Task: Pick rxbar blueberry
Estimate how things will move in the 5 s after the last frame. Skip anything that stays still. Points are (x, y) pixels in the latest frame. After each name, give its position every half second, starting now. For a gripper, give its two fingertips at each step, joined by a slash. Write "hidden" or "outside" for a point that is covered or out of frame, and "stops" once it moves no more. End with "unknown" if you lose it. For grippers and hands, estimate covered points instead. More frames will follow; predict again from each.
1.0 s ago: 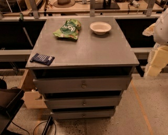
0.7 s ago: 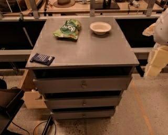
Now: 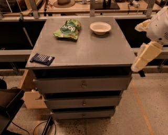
robot gripper: (134, 69)/(136, 28) (116, 65)/(125, 27) (102, 61)/(114, 24) (94, 57)/(108, 20) (79, 58)/(93, 24) (61, 59)/(74, 30) (49, 62)/(62, 35) (43, 66)/(56, 40) (40, 67)/(53, 42) (38, 67)/(51, 45) (38, 64)/(47, 51)

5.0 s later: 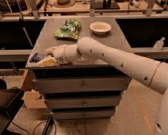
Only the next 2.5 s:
dark blue snack bar: (41, 59) (41, 59) (40, 59) (42, 56) (49, 46) (54, 40)
robot gripper: (38, 64)/(47, 51) (38, 63)/(45, 52) (38, 62)/(44, 53) (41, 58)/(45, 50) (48, 48)/(53, 40) (53, 41)/(57, 33)

